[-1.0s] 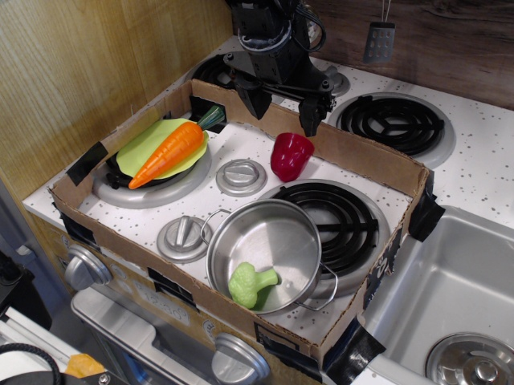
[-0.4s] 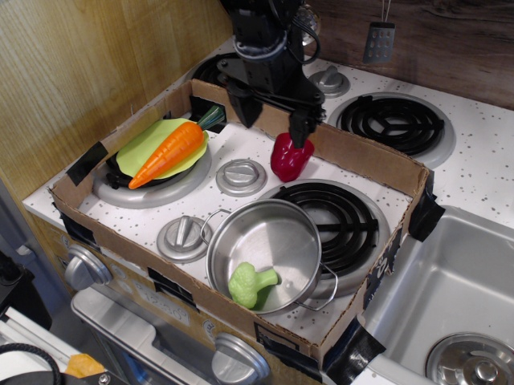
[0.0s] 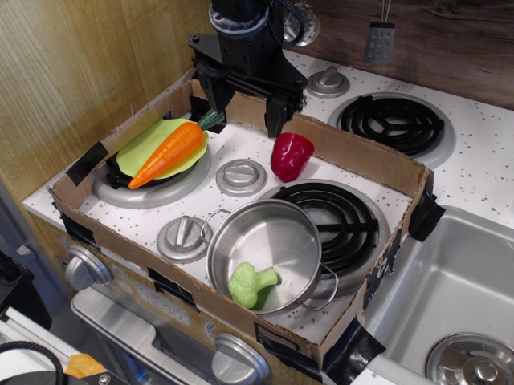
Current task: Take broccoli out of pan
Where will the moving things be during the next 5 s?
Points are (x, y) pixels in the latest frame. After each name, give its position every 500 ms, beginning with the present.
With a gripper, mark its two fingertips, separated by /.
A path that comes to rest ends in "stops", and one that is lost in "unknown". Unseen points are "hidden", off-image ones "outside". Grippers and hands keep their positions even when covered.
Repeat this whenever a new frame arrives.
green toy broccoli: (250, 284) (250, 284) (250, 284) (250, 284) (251, 285) (247, 284) (244, 284) (242, 270) (246, 204) (252, 155) (233, 153)
black robot gripper: (219, 115)/(273, 136) (213, 163)/(274, 188) (226, 202)/(294, 226) (230, 227)/(297, 250) (234, 253)/(300, 274) (229, 262)/(286, 280) (225, 272)/(273, 287) (222, 267)/(264, 279) (228, 201)/(268, 212) (236, 152)/(274, 165) (218, 149)/(253, 163)

